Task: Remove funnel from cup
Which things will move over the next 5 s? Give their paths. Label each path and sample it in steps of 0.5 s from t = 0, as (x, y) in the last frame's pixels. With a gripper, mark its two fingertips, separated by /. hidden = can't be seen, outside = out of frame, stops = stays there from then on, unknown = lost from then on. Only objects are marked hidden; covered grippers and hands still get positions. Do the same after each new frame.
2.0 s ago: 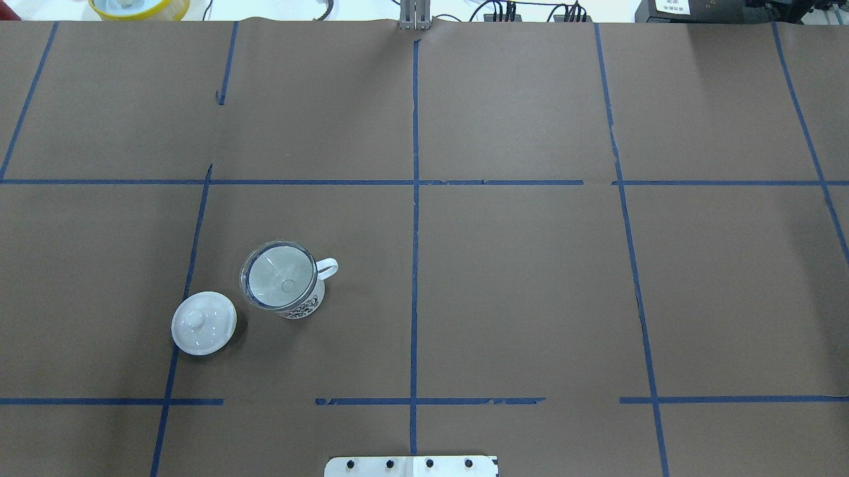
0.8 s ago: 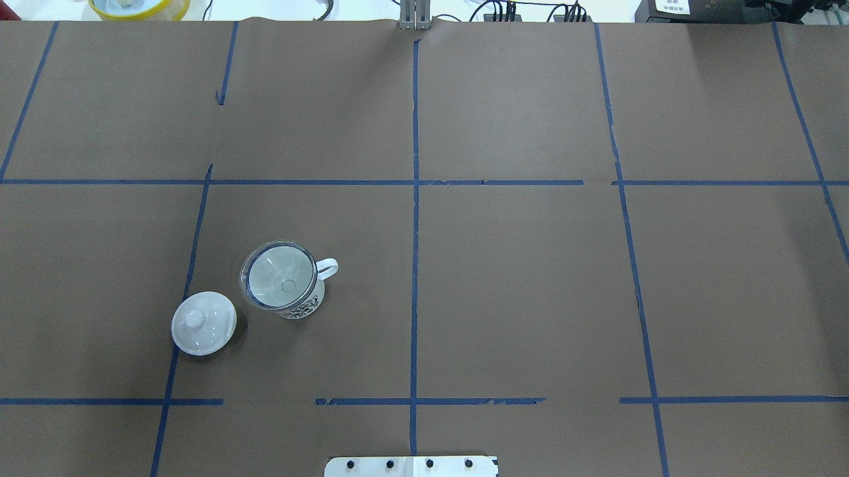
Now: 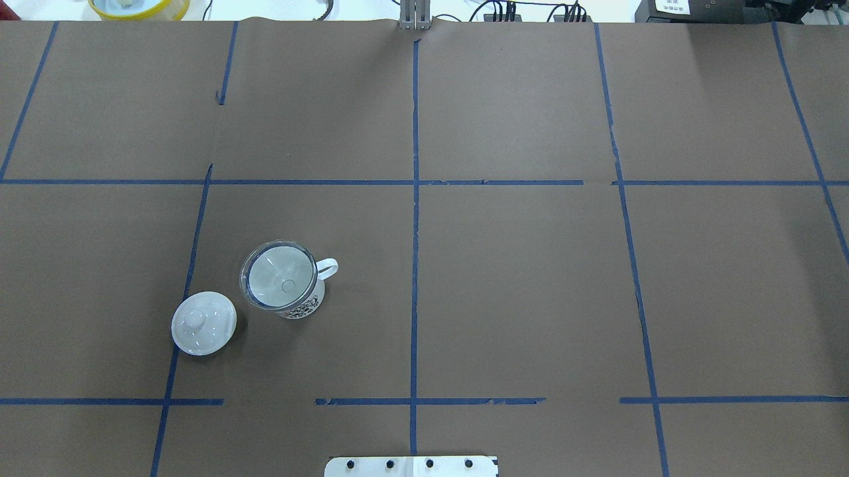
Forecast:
clear glass funnel: (279, 276) (279, 276) (279, 276) (279, 276) (278, 275) (268, 266) (248, 217) (281, 146) (285, 120) stops
robot's left gripper: outside (76, 176)/(127, 180) (238, 228)/(295, 220) (286, 255)/(338, 246) (310, 261)/(325, 258) (312, 256)/(315, 255) (279, 195)/(282, 193) (300, 103)/(301, 100) (288, 87)/(289, 85) (281, 100)/(285, 85) (271, 120)/(298, 80)

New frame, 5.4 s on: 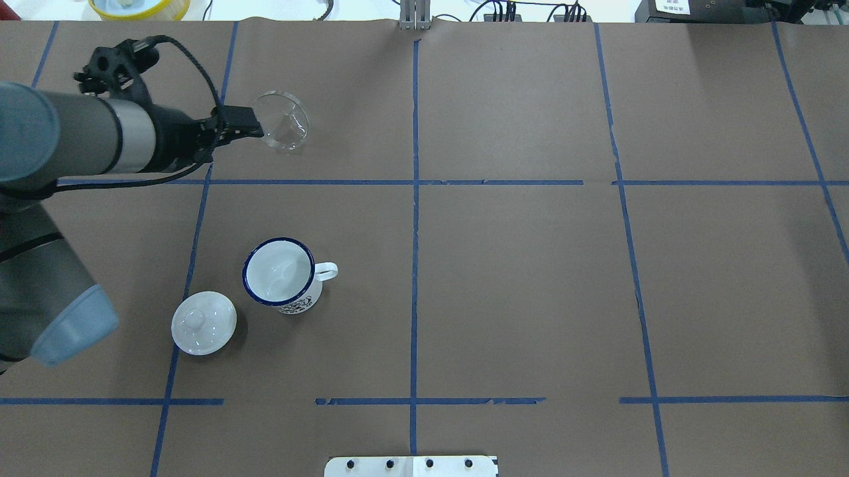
white lid with knob: (204, 323) (204, 323) (204, 323) (204, 323) (204, 323) (204, 323) (204, 323) (204, 323) (183, 312) (164, 284) (223, 254)
robot's left gripper: (213, 153)/(260, 130) (139, 212)/(192, 208) (145, 292)/(200, 293) (159, 314)/(211, 313) (187, 309)/(221, 310) (183, 310)/(217, 310) (178, 313)/(213, 313) (183, 314)/(210, 314) (171, 304)/(192, 305) (141, 273)/(162, 275) (203, 243)/(224, 242)

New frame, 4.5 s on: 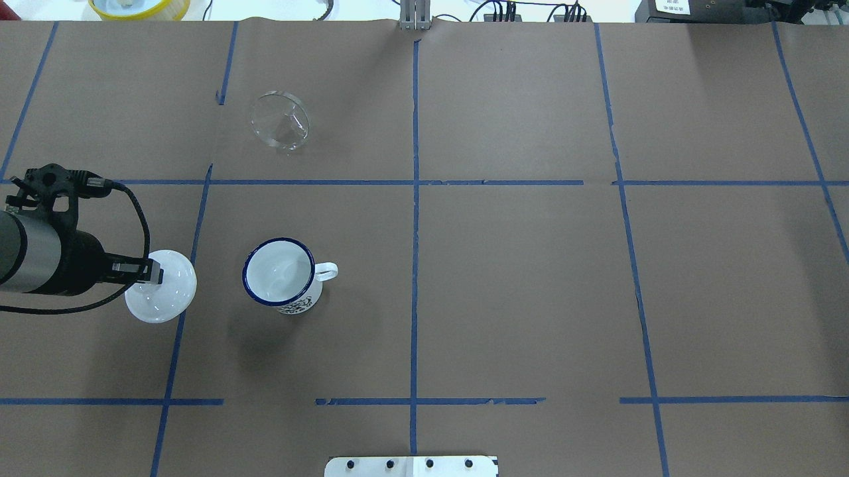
white lid with knob: (161, 286) (220, 255) (247, 257) (266, 262) (270, 266) (273, 270) stops
robot's left gripper: (139, 275)/(160, 277) (200, 244)/(221, 244) (239, 240)/(261, 238) (248, 251)/(269, 248) (253, 255)/(274, 253) (257, 259)/(278, 257) (256, 260)/(277, 259) (257, 260)/(278, 258) (241, 257)/(292, 253) (184, 219)/(241, 224) outside/(48, 191)

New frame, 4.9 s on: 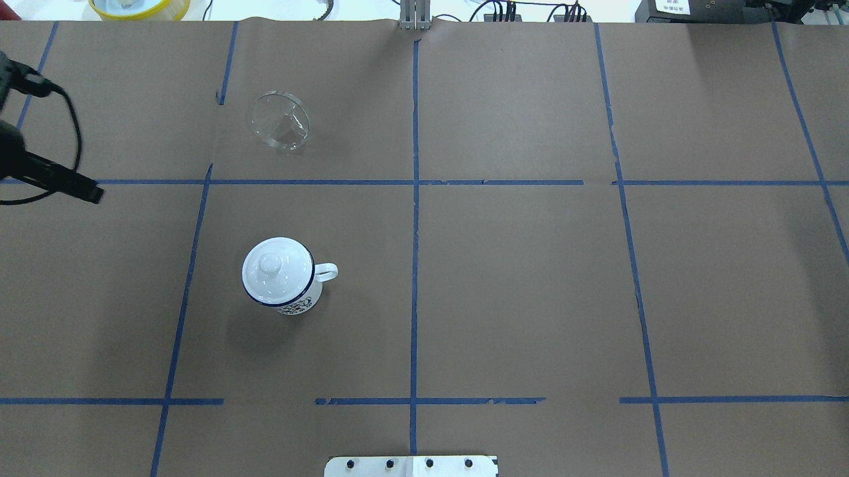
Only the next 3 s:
robot's left gripper: (45, 179)/(99, 198) outside outside outside outside stops

